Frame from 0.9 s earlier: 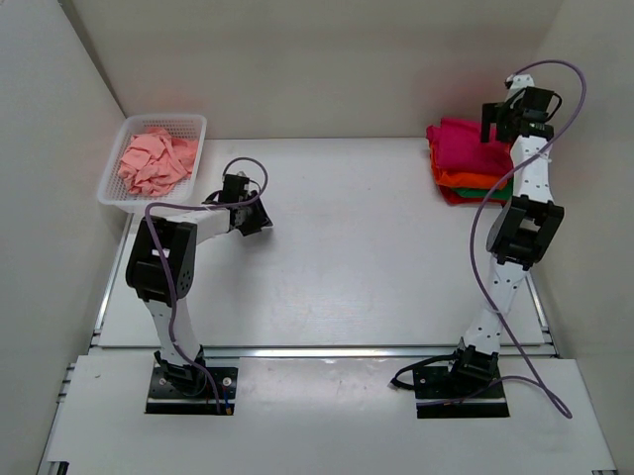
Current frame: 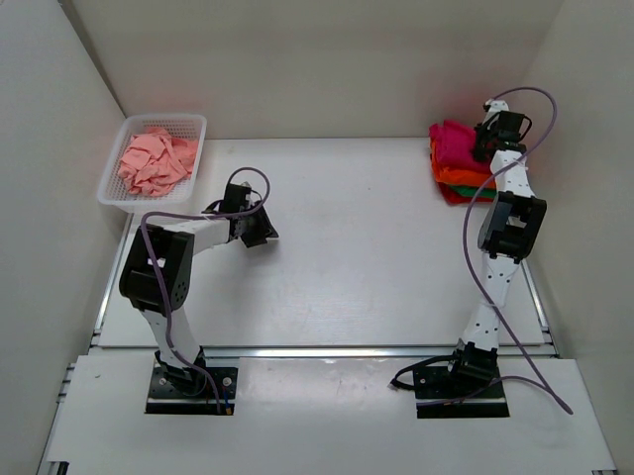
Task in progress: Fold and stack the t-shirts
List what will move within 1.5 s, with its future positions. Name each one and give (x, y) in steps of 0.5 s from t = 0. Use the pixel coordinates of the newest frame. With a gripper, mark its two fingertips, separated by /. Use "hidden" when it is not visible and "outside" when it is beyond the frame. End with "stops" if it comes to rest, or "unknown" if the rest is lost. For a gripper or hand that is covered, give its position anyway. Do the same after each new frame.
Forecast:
robot's left gripper: (266, 240)/(279, 234) (264, 254)/(279, 246) (243, 255)/(272, 246) (216, 294)/(249, 291)
robot's right gripper: (476, 149)/(476, 149) (478, 125)/(515, 125) (428, 218)/(461, 222) (416, 233)/(449, 236)

